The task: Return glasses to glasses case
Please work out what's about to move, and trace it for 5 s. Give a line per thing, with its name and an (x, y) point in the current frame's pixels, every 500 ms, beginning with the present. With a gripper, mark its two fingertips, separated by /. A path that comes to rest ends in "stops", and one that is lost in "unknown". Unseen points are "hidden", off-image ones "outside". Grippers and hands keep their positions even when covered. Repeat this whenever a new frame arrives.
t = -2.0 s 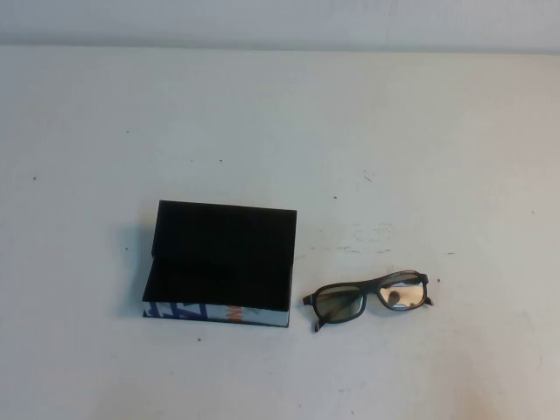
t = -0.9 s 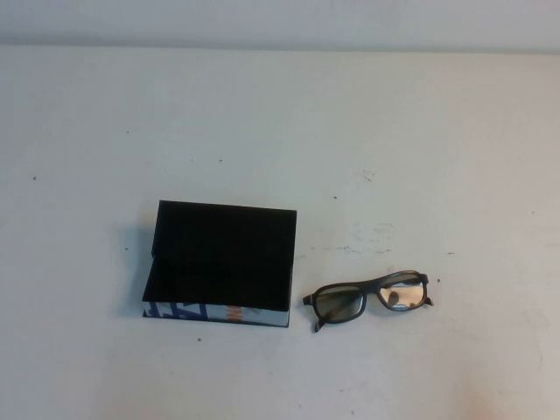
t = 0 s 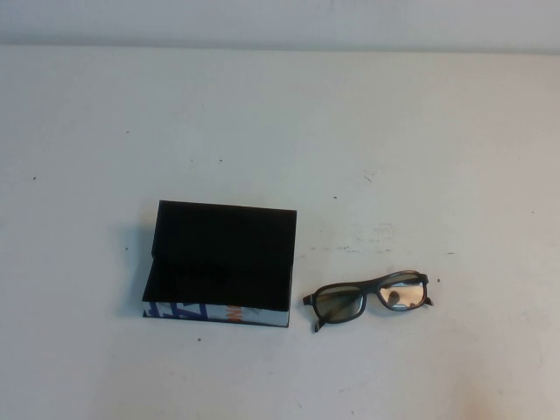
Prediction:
robot's right gripper: outside outside outside outside outside (520, 323)/(520, 323) (447, 327)/(447, 327) (391, 313)/(391, 310) (377, 296)/(370, 265) (374, 302)/(363, 268) (370, 307)/(359, 275)

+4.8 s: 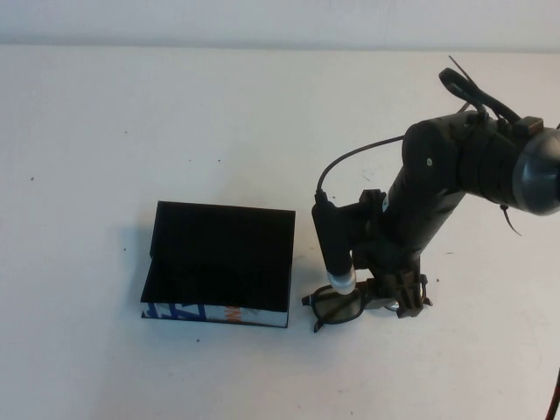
black-framed glasses: (368, 297) (368, 298) (374, 296) (355, 292) (263, 285) (220, 281) (220, 284) (220, 287) (220, 287) (221, 286) (225, 283)
robot's right gripper: (369, 303)/(359, 271) (370, 313)/(359, 281) (371, 309)/(364, 291) (377, 309)/(376, 302) (242, 293)/(242, 287) (215, 289)/(216, 282) (218, 293)/(218, 287) (214, 300)/(215, 294) (215, 303)/(217, 289) (218, 303)/(221, 283) (221, 294)/(226, 270)

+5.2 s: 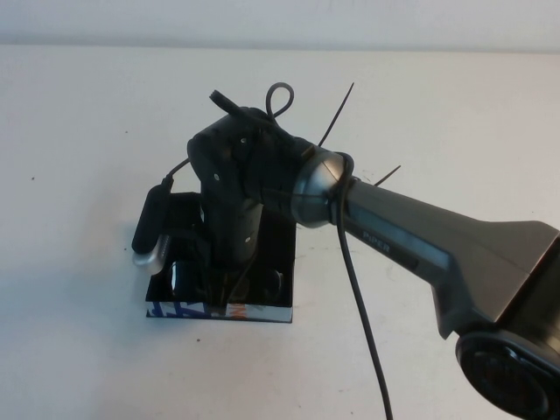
robot's left gripper: outside outside outside outside outside outside (53, 349)/(53, 349) (164, 329)/(164, 329) (211, 338)/(211, 338) (217, 332)/(217, 332) (218, 330)/(218, 330)
robot's right gripper: (220, 298)/(226, 267) (221, 286)/(227, 254) (217, 259)/(228, 226) (292, 229)/(293, 228) (293, 223)/(293, 223) (287, 225)/(287, 225) (289, 221)/(289, 221) (326, 182)/(326, 182) (300, 168)/(300, 168) (277, 166)/(277, 166) (271, 184)/(271, 184)

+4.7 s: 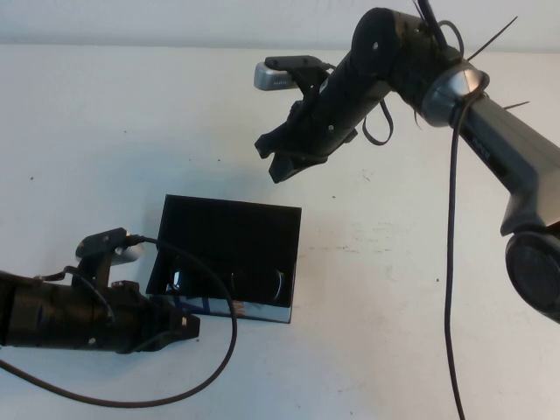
black-framed glasses: (227, 278) (226, 282) (224, 286) (222, 291) (225, 296) (225, 295) hidden hidden hidden hidden hidden
black glasses case with patterned side: (226, 258) (225, 261) (223, 265) (222, 268) (224, 272) (218, 297) stops
robot's left gripper: (217, 327)/(217, 327) (221, 332)/(221, 332) (221, 331)/(221, 331) (221, 331)/(221, 331) (221, 331)/(221, 331) (202, 333)/(202, 333) (129, 289)/(129, 289) (58, 249)/(58, 249) outside outside outside
robot's right gripper: (276, 175)/(276, 175) (272, 186)/(272, 186) (258, 198)/(258, 198) (240, 208)/(240, 208) (243, 217)/(243, 217) (225, 258)/(225, 258) (218, 269)/(218, 269) (207, 297)/(207, 297) (222, 208)/(222, 208) (385, 224)/(385, 224) (494, 339)/(494, 339)

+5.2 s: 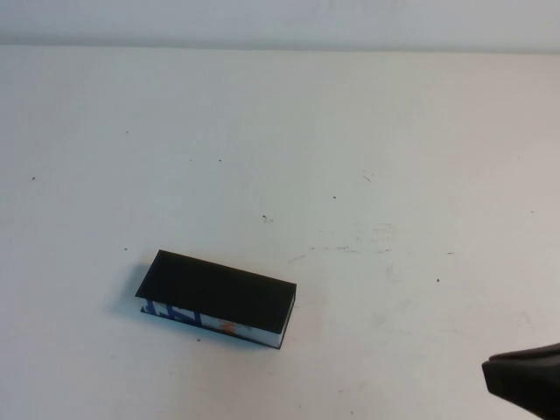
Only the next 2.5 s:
robot's right gripper: (492, 370)/(492, 370) outside outside outside stops

